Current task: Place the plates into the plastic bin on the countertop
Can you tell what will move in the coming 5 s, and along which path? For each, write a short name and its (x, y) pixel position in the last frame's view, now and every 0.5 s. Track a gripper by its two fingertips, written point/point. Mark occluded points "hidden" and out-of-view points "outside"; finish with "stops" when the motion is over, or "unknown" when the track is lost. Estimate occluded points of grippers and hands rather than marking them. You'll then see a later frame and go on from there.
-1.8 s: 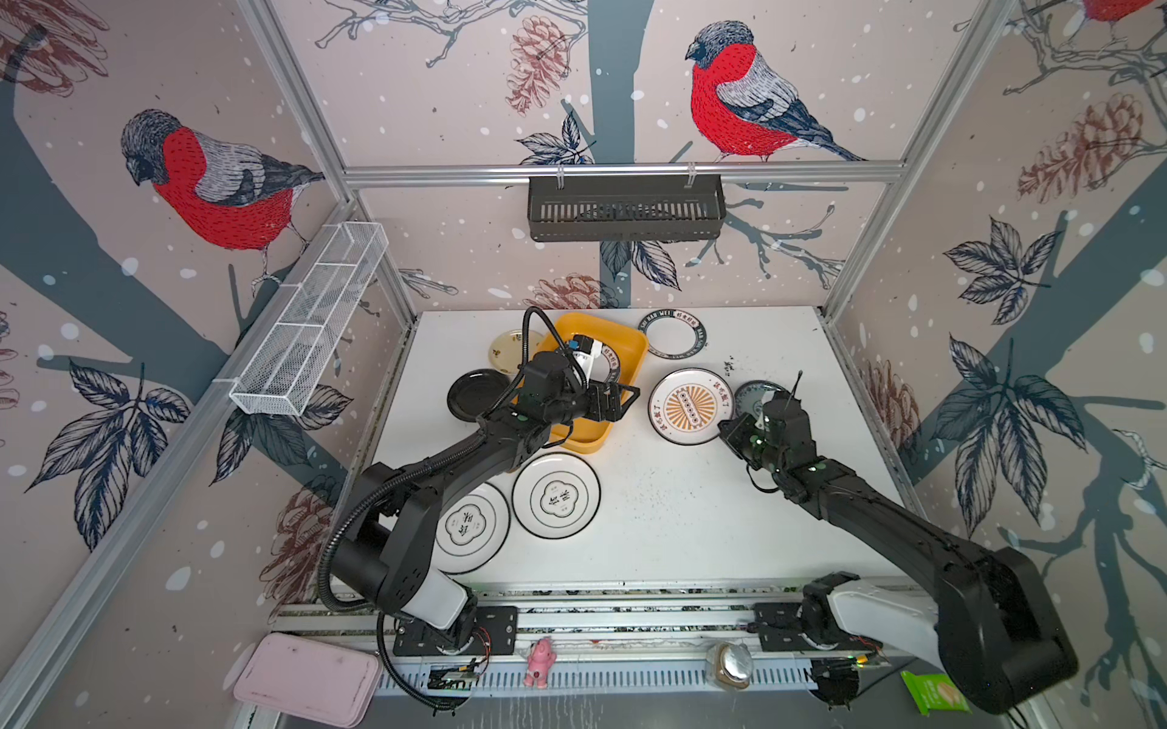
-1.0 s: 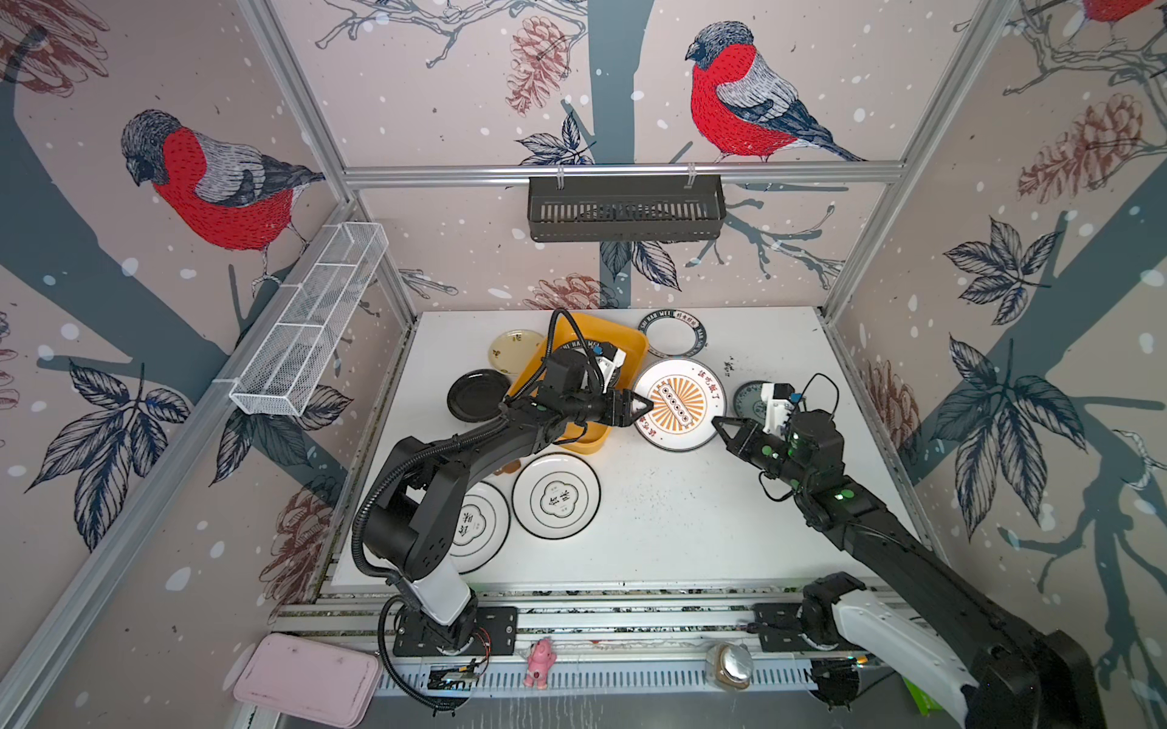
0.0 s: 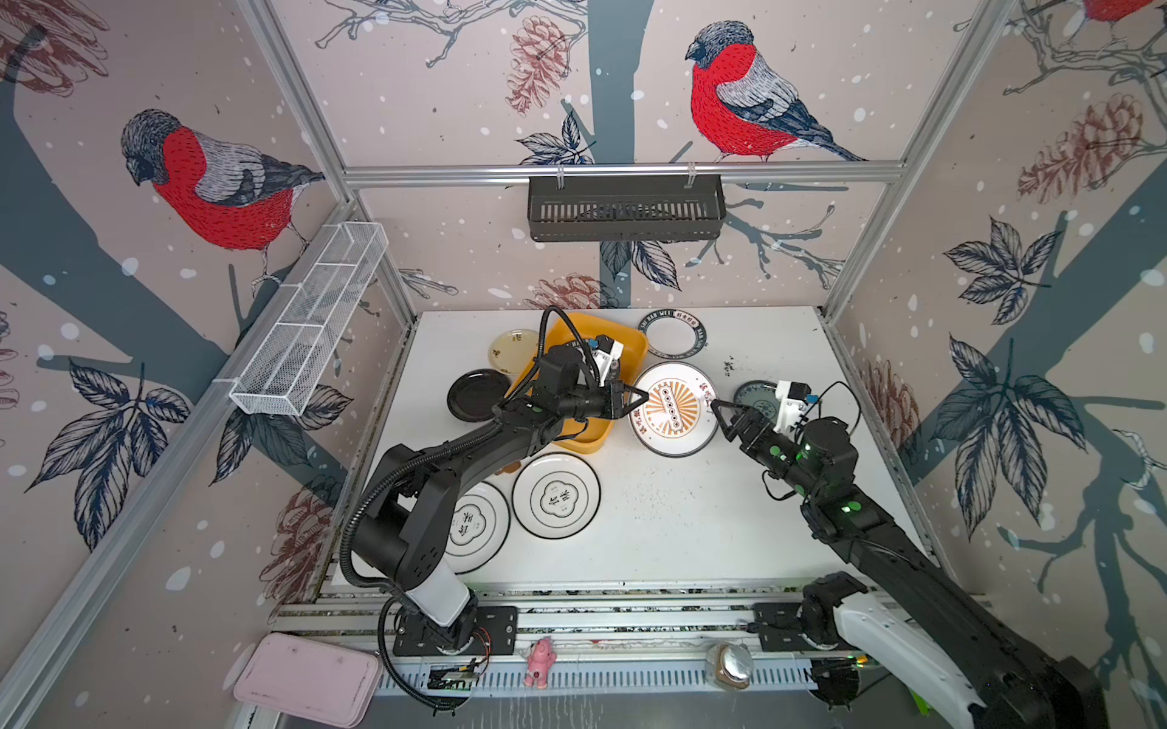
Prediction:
white plate with orange sunburst: (675, 408) (667, 408) (611, 387) (584, 361) stops
robot's left gripper: (645, 396)/(648, 396) (638, 395)/(639, 395) (585, 389)/(587, 388) (555, 362)/(557, 360) (557, 367)/(558, 365) (561, 364)/(562, 362) (562, 369)/(567, 361) (557, 376)/(579, 354) (551, 378)/(580, 360) stops
robot's right gripper: (714, 402)/(730, 415) (716, 400)/(733, 414) (707, 394)/(727, 405) (693, 379)/(714, 386) (698, 372)/(721, 376) (711, 369)/(734, 377) (723, 367)/(746, 378) (735, 371)/(759, 384) (743, 372)/(769, 387) stops

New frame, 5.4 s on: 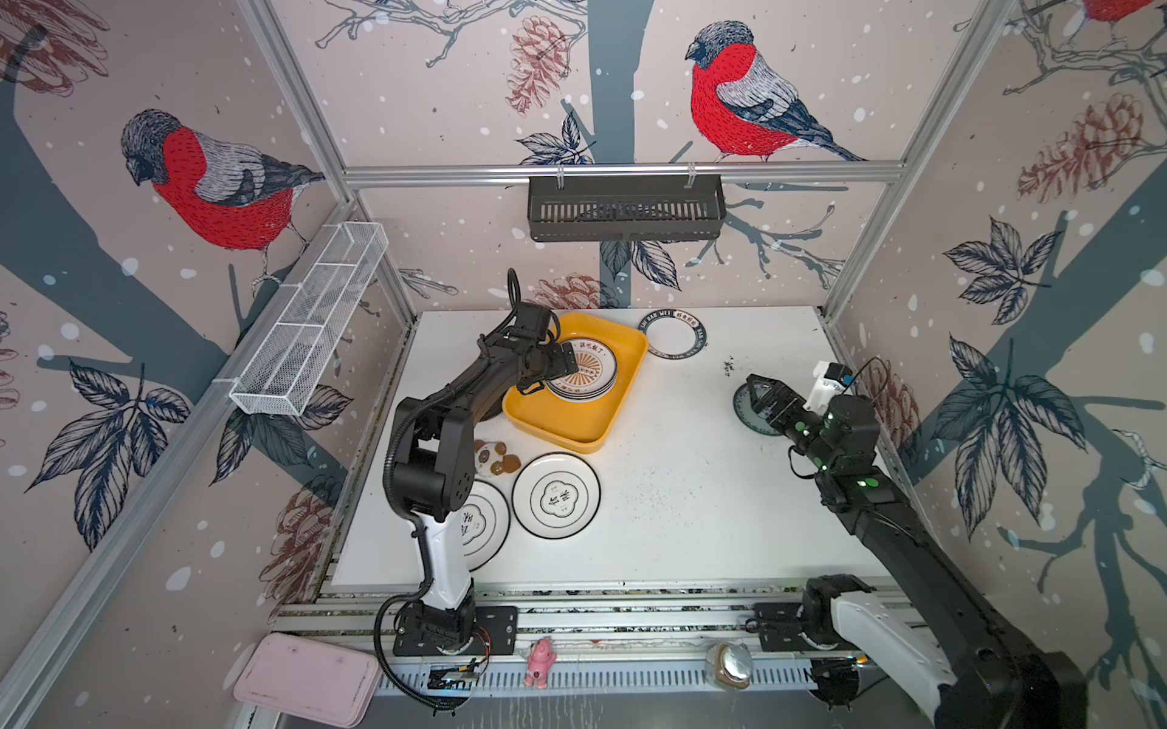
teal patterned plate: (764, 406) (764, 406) (764, 406) (764, 406) (764, 406) (763, 406) (755, 406) (720, 402) (692, 398) (675, 397) (655, 394)
robot's left gripper: (537, 377)/(574, 364) (579, 368)/(615, 367) (666, 392)/(696, 410) (687, 397)/(714, 412) (680, 391)/(707, 404) (666, 385)/(694, 395) (651, 378)/(679, 388) (631, 380)/(662, 389) (644, 391)/(664, 395) (655, 389)/(657, 389) (628, 392)/(629, 392)
robot's right gripper: (752, 376)/(778, 395) (758, 393)/(782, 419) (774, 409)/(798, 442) (797, 416)/(817, 449) (789, 411)/(803, 432) (796, 416)/(798, 419) (793, 419)/(793, 420) (762, 407)/(763, 408) (726, 397)/(727, 398) (716, 396)/(717, 397) (710, 382)/(738, 392)

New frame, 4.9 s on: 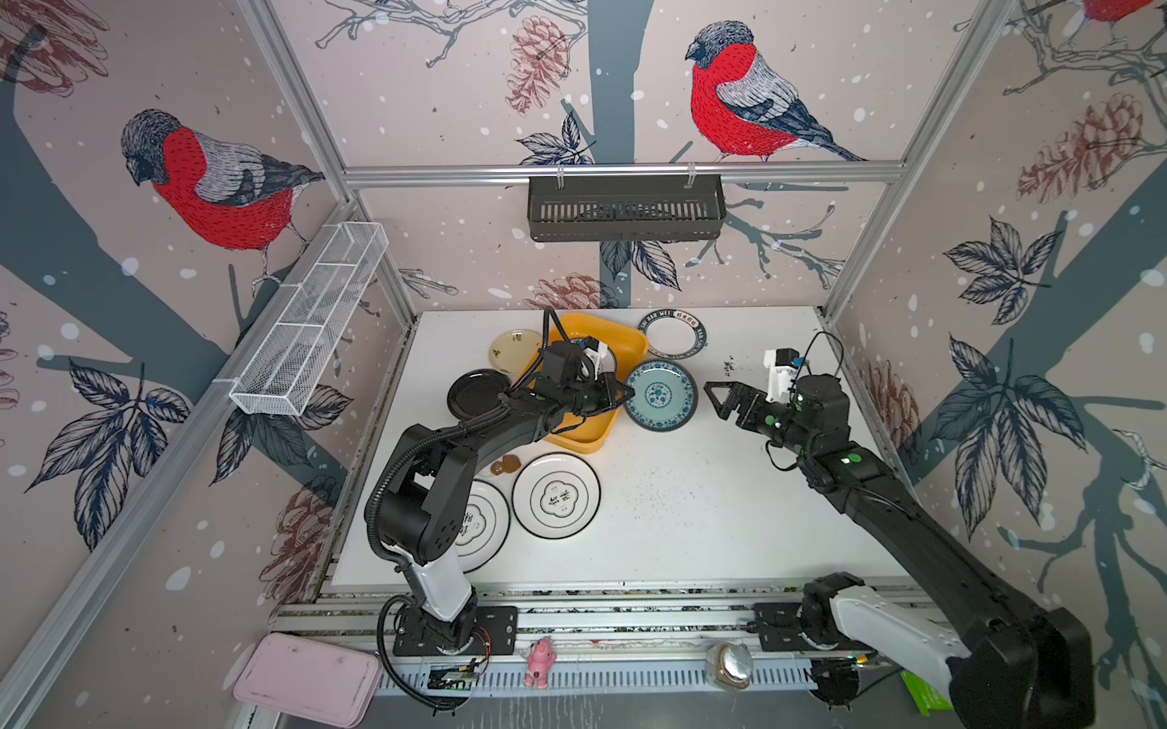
teal patterned plate: (660, 395) (610, 374) (586, 361) (621, 381) (666, 436) (680, 456) stops
robot's left gripper: (632, 393)/(634, 392) (584, 373)/(586, 372) (562, 363)/(563, 362) (587, 364)/(588, 363) (648, 437)/(650, 437) (656, 448)/(658, 448) (645, 447)/(667, 445) (639, 420)/(673, 425) (597, 378)/(636, 390) (562, 376)/(599, 382) (572, 379)/(606, 381)
robot's right gripper: (707, 383)/(735, 394) (720, 376)/(749, 386) (722, 376)/(751, 385) (724, 373)/(754, 383) (731, 376)/(761, 387) (734, 377)/(765, 390) (738, 376)/(769, 390) (738, 378)/(768, 394) (728, 361)/(757, 383) (706, 330)/(729, 357) (696, 332)/(712, 356)

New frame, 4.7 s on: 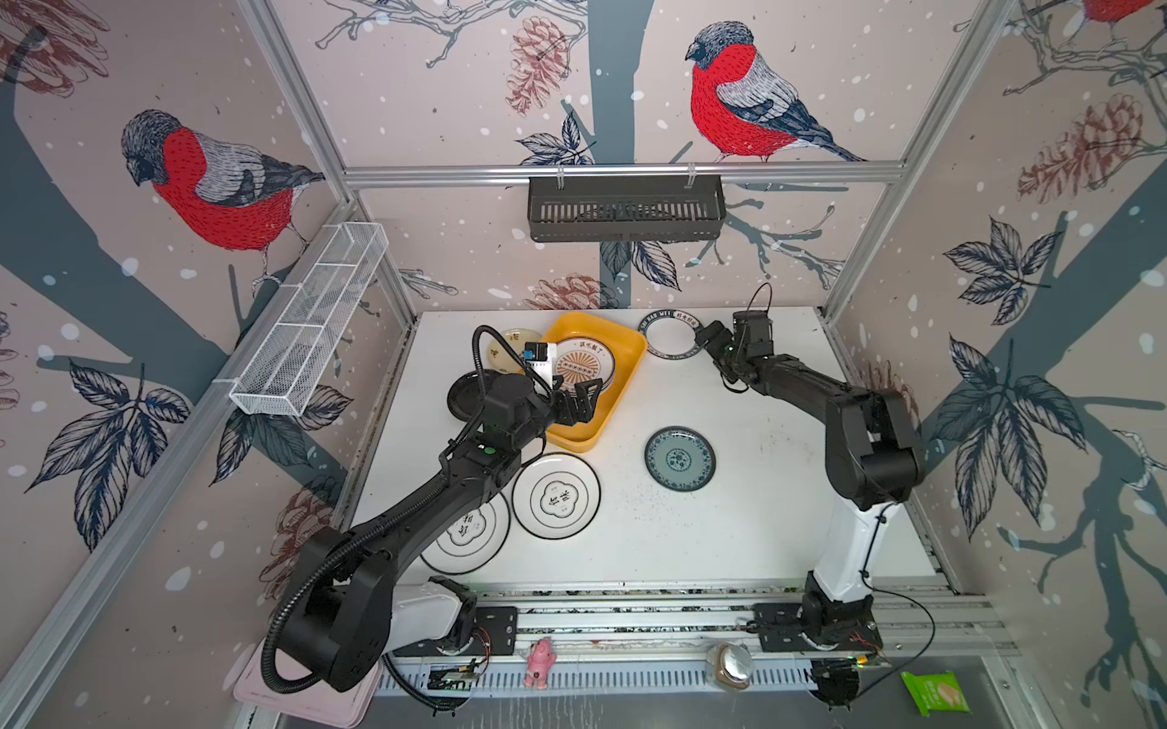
white plate with dark lettered rim: (671, 334) (671, 334) (669, 334) (673, 338) (678, 342) (704, 336) (684, 363) (666, 371) (659, 375) (636, 371) (604, 365)
robot's left gripper: (564, 377)/(600, 381) (576, 376)/(610, 379) (577, 377)/(610, 377) (569, 372)/(603, 371) (564, 373)/(598, 373) (575, 374)/(608, 376) (603, 385)/(628, 386) (618, 382)/(627, 381) (623, 380)/(624, 379) (602, 375)/(602, 374) (555, 369)/(556, 368)
robot's right gripper: (701, 328)/(721, 354) (696, 336)/(710, 359) (690, 332)/(699, 349) (695, 346)/(696, 349) (707, 353)/(707, 354) (737, 346)/(737, 347) (721, 372)/(722, 372) (701, 378)/(702, 378) (695, 375)/(699, 377) (699, 365)/(723, 374) (714, 366)/(743, 374)

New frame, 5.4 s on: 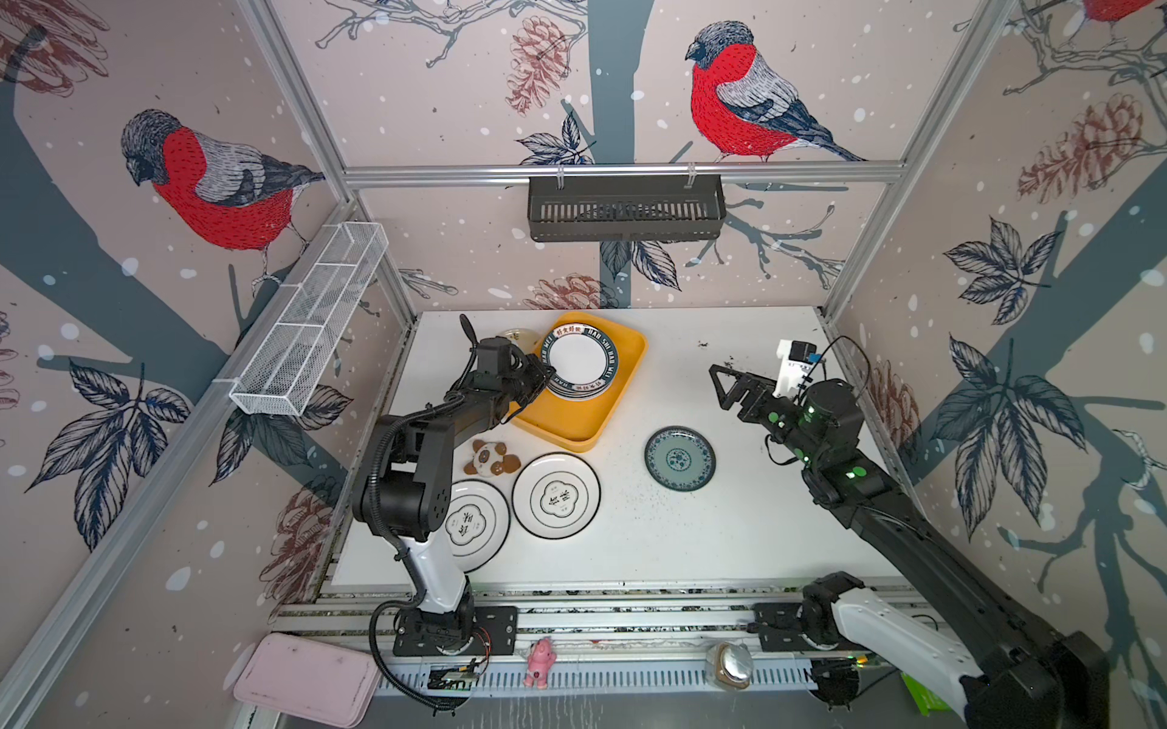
robot's left gripper: (554, 371)/(554, 369) (556, 369)/(557, 368) (557, 372)/(559, 370) (550, 378)/(562, 364) (539, 379)/(566, 359) (525, 368)/(561, 353) (505, 390)/(544, 378) (480, 425)/(518, 407) (475, 430)/(513, 411) (462, 430)/(500, 410) (465, 432)/(504, 411)
robot's right gripper: (713, 367)/(742, 374) (716, 368)/(745, 375) (717, 367)/(746, 375) (717, 368)/(746, 376) (712, 371)/(741, 378) (674, 388)/(706, 388) (624, 443)/(654, 438) (586, 484)/(609, 481) (582, 484)/(598, 484) (588, 483)/(594, 483) (605, 470)/(606, 470)

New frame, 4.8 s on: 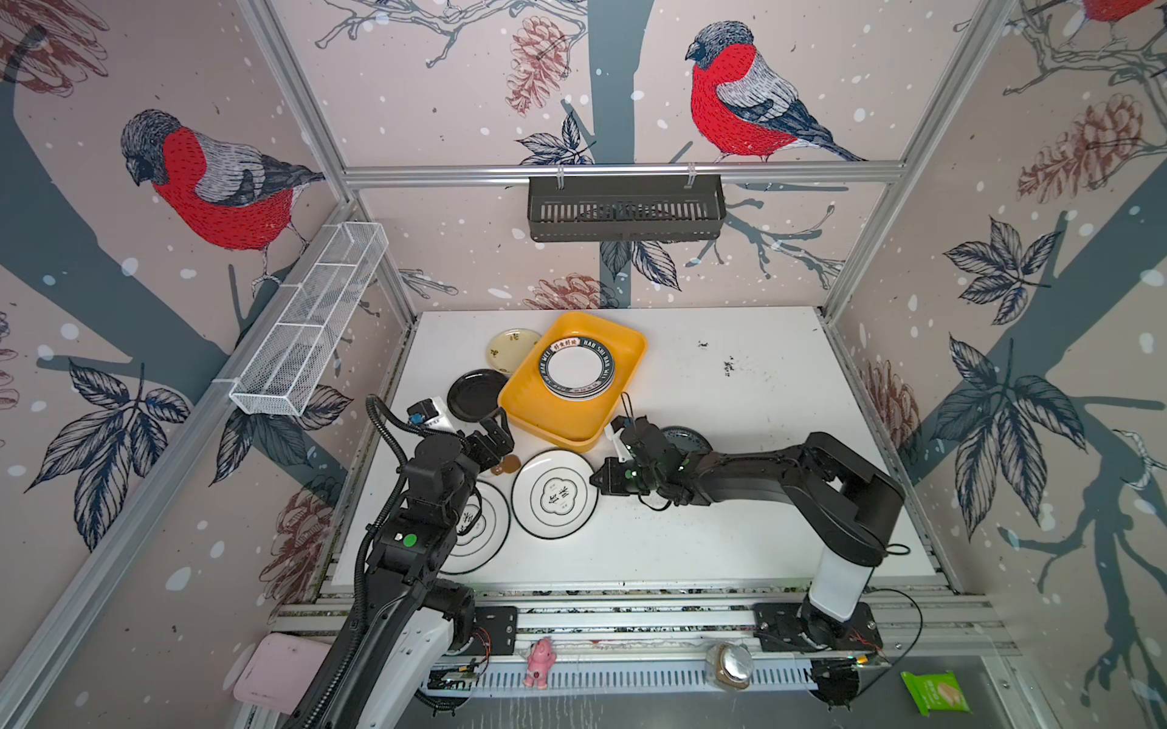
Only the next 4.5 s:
white plate with thin black rim: (554, 494) (600, 479) (634, 433) (668, 387) (665, 376) (665, 377) (642, 367) (613, 353) (585, 342) (580, 344)
robot's left gripper: (463, 431)/(502, 410) (473, 423)/(511, 404) (516, 394)/(552, 383) (585, 376)/(612, 374) (622, 375)/(635, 374) (633, 369)/(635, 369) (619, 366)/(620, 365) (582, 356)/(583, 355) (560, 345)/(561, 343) (557, 347)/(558, 346)
robot's right gripper: (591, 475)/(591, 475) (633, 462)/(633, 462) (692, 419)/(693, 420) (716, 384)/(717, 384) (706, 378)/(707, 378) (703, 376)/(707, 378) (700, 364)/(719, 373) (688, 371)/(710, 374) (659, 382)/(681, 378) (656, 383)/(678, 378)

